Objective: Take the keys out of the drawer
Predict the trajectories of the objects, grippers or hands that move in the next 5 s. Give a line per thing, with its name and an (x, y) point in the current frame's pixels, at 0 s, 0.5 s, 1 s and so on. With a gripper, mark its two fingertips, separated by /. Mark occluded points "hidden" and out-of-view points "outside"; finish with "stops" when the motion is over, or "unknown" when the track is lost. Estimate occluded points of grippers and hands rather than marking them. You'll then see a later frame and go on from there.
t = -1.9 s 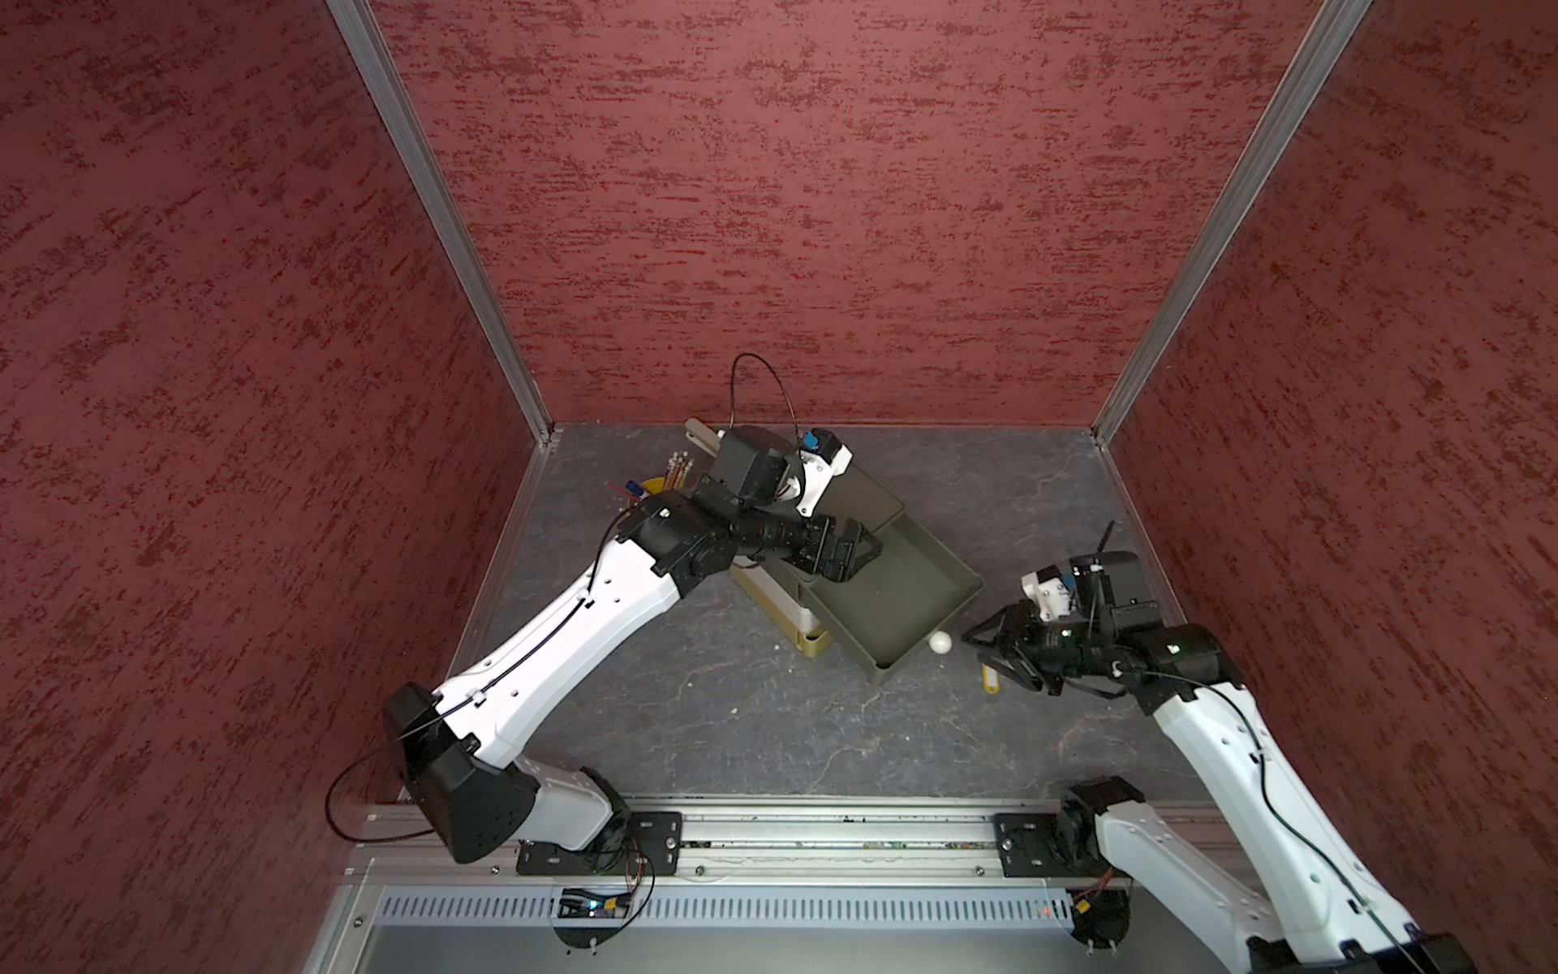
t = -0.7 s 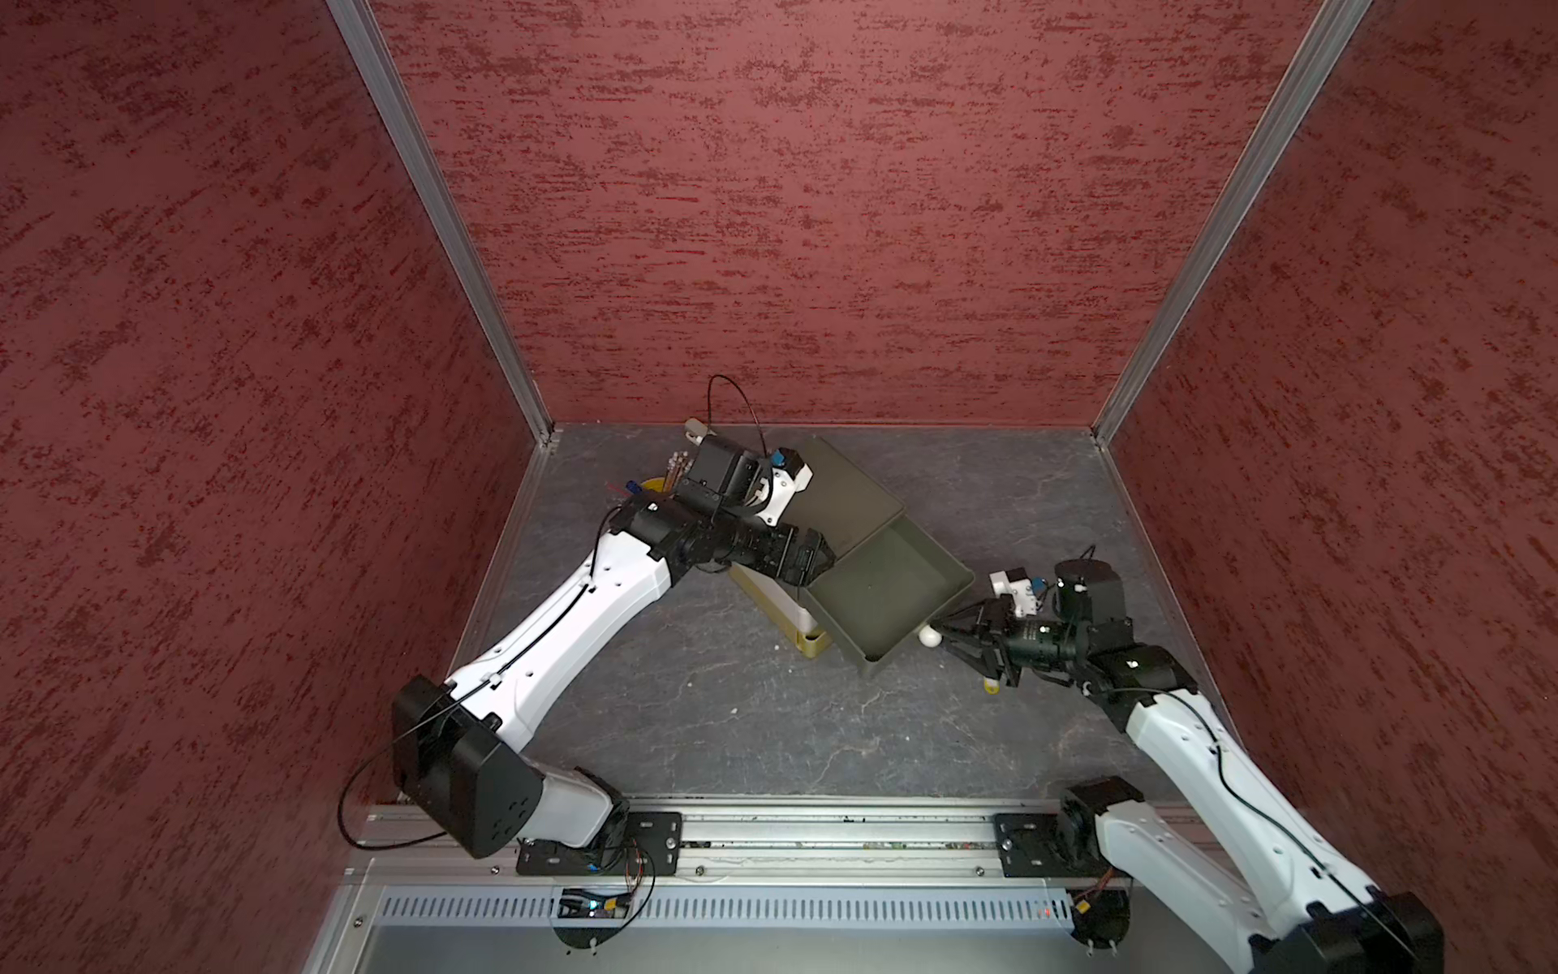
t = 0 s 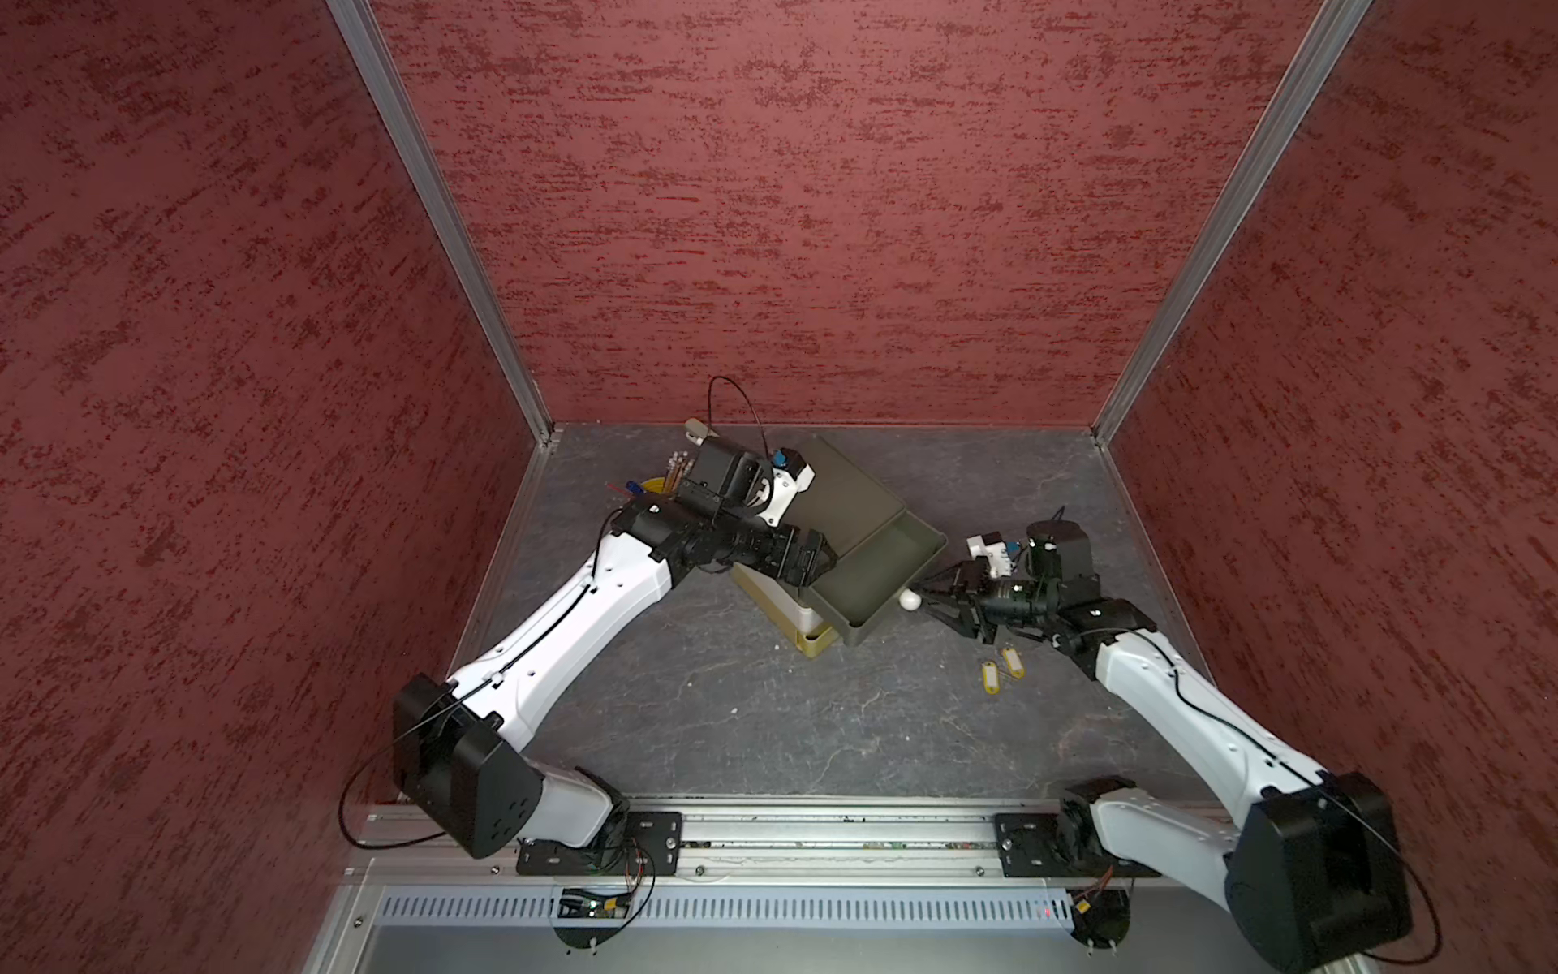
olive green drawer with white knob: (864, 555) (844, 538) (828, 525) stops
white drawer with yellow knob: (818, 555) (818, 555) (818, 555) (818, 555) (818, 555) (818, 555) (818, 555) (818, 555) (830, 566) (854, 586) (874, 603)
key with orange-red tag: hidden hidden hidden hidden hidden hidden hidden hidden (859, 588) (881, 608) (903, 626)
key with red and white tag: hidden hidden hidden hidden hidden hidden hidden hidden (819, 615) (840, 635) (861, 655)
robot's right gripper: (911, 587)/(917, 603) (893, 569)/(900, 585) (878, 552)/(885, 568) (872, 557)/(879, 572) (882, 568)/(893, 589) (855, 589)/(867, 609) (851, 586)/(860, 602) (855, 587)/(861, 598) (868, 598)/(874, 610) (892, 620)/(898, 632) (915, 642)/(921, 653)

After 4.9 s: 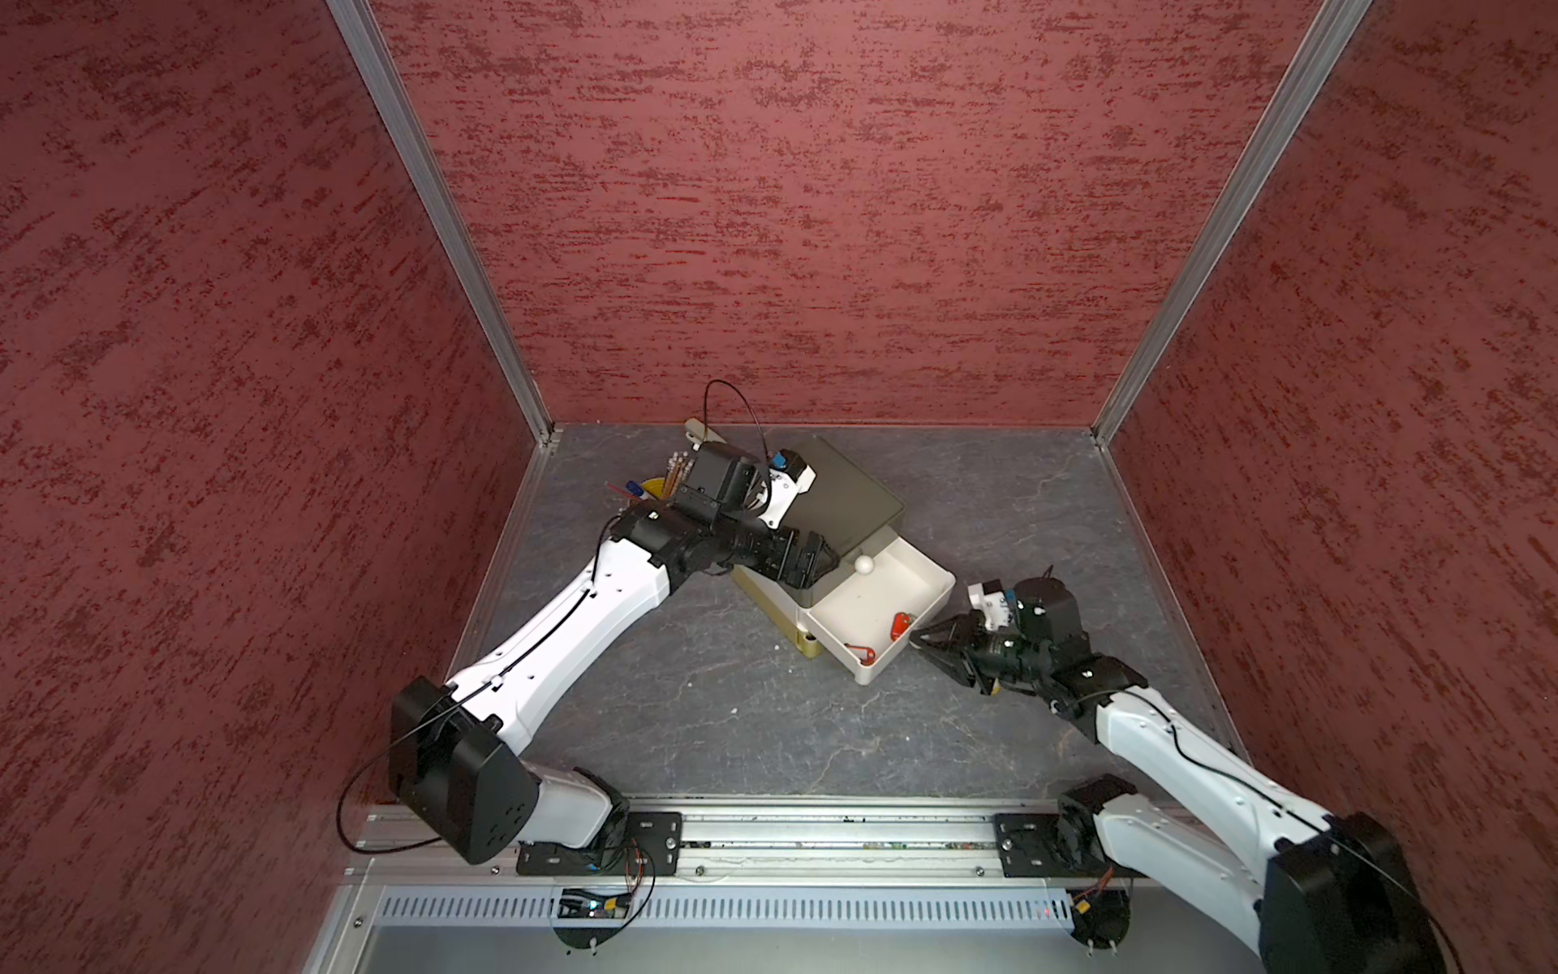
robot's right gripper: (912, 637)/(918, 649) (924, 654)/(931, 665) (929, 665)/(934, 673) (928, 661)/(936, 675) (926, 657)/(934, 672) (923, 651)/(929, 661) (929, 639)/(934, 645) (926, 637)/(938, 654) (935, 627)/(950, 646) (940, 611)/(961, 631) (919, 603)/(943, 617)

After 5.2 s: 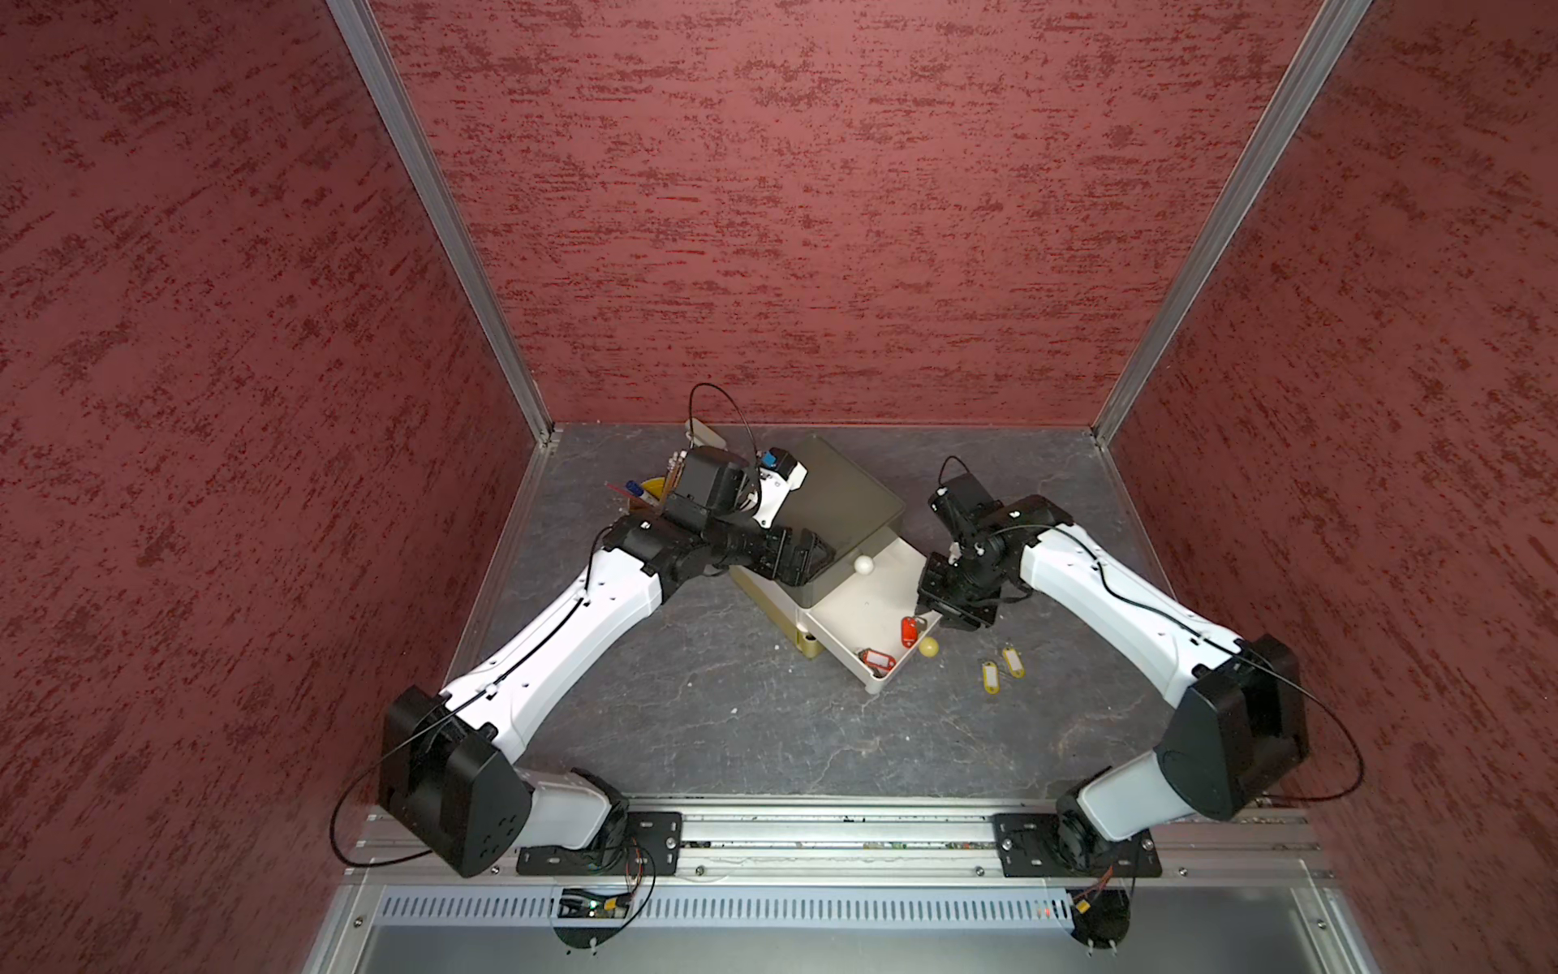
robot's right gripper: (918, 612)/(941, 623) (930, 628)/(933, 629) (932, 616)/(934, 616) (929, 608)/(931, 609) (922, 603)/(924, 604) (917, 601)/(919, 602) (911, 621)/(926, 630) (899, 582)/(916, 591) (863, 544)/(879, 552) (873, 564)/(905, 574) (876, 611)/(910, 615)

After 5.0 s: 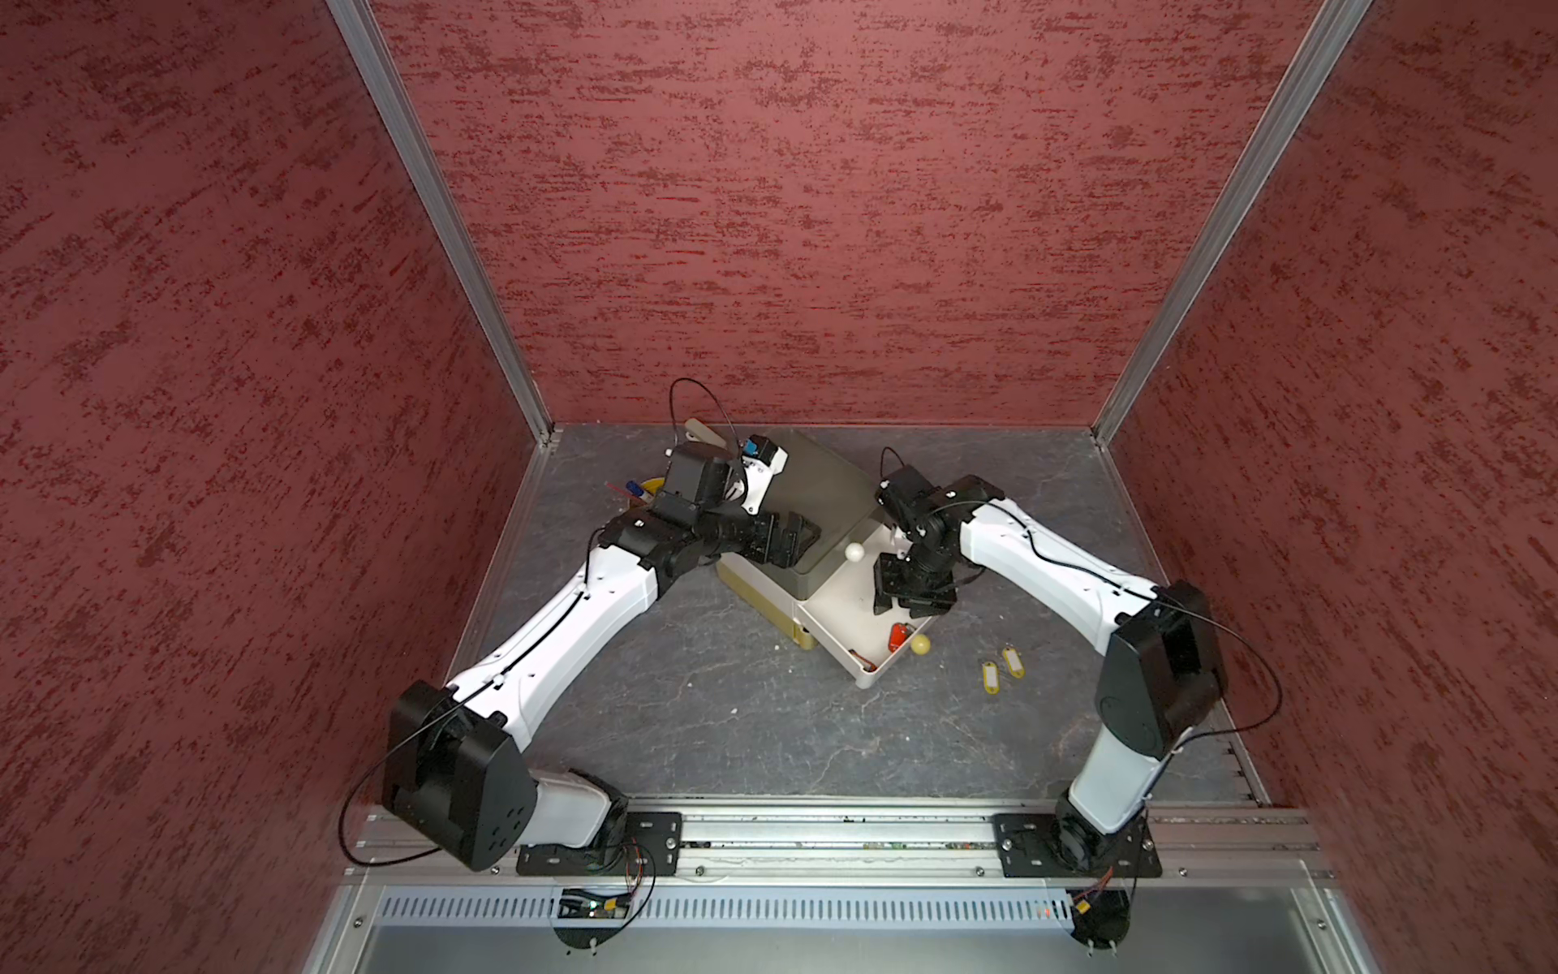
robot's right gripper: (876, 611)/(910, 615) (875, 634)/(916, 628) (877, 635)/(925, 618) (880, 646)/(925, 625) (896, 634)/(927, 618) (859, 628)/(889, 627) (861, 603)/(897, 606) (872, 625)/(906, 622) (875, 634)/(903, 630) stops

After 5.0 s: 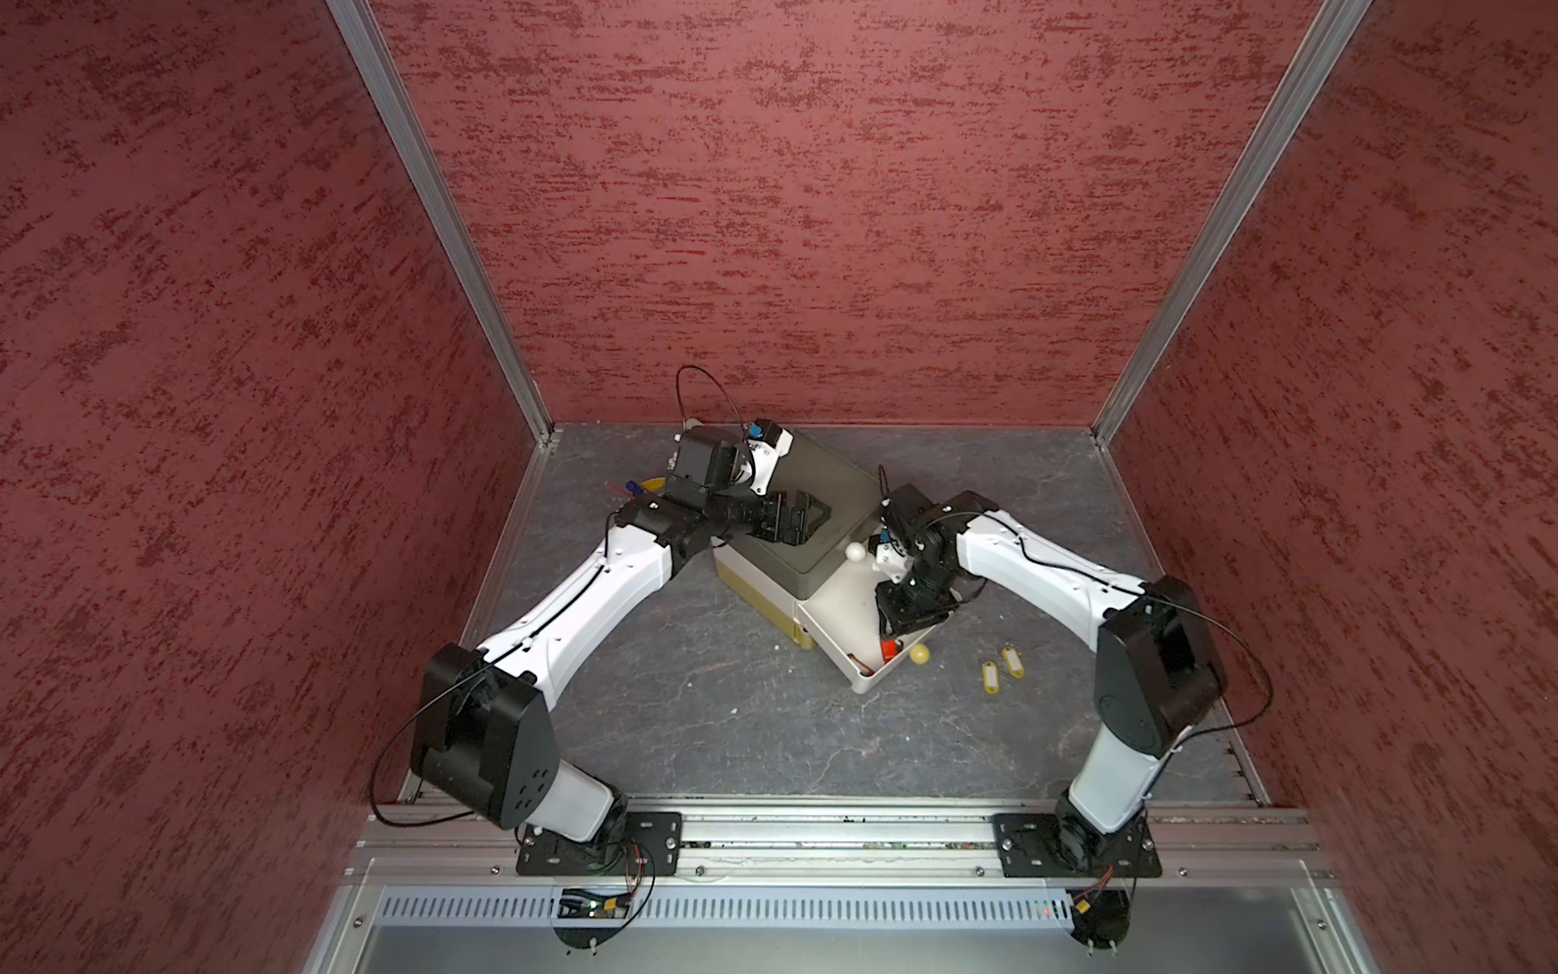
key with orange-red tag: (891, 648) (884, 643) (874, 623) (884, 589) (954, 565) (1001, 587) (976, 585) stops
robot's right gripper: (886, 638)/(906, 633) (897, 633)/(897, 633) (885, 612)/(885, 612) (897, 585)/(897, 585) (969, 556)/(970, 556) (1010, 578)/(1010, 579) (982, 580)/(982, 580) (980, 594)/(981, 594) (979, 598)/(994, 606) (975, 521)/(996, 533) (901, 593)/(926, 597)

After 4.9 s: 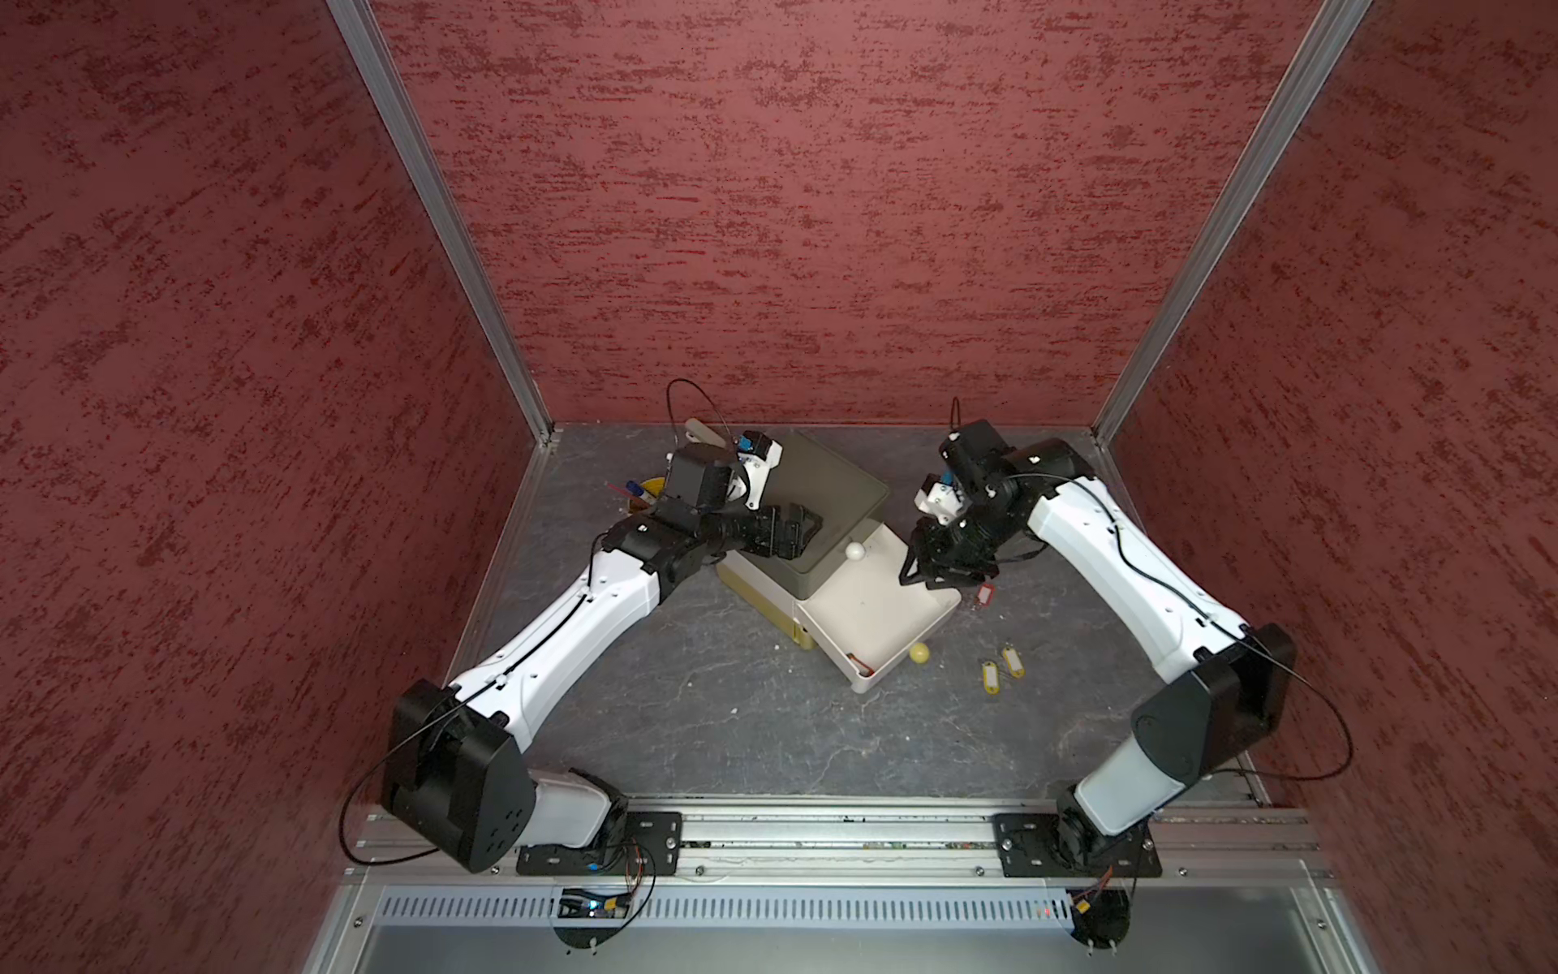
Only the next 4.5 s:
robot's left gripper: (769, 509)/(820, 521) (781, 483)/(829, 500) (784, 480)/(831, 500) (787, 478)/(834, 498) (795, 472)/(841, 491) (798, 473)/(845, 492) (802, 475)/(849, 495) (804, 481)/(851, 502) (801, 486)/(849, 507) (797, 492)/(845, 513)
robot's right gripper: (905, 579)/(930, 584) (885, 608)/(909, 609) (872, 633)/(892, 633) (857, 665)/(863, 665) (891, 661)/(897, 660) (908, 608)/(929, 604) (913, 619)/(958, 626) (923, 631)/(945, 635) (920, 624)/(929, 626) (919, 619)/(930, 622)

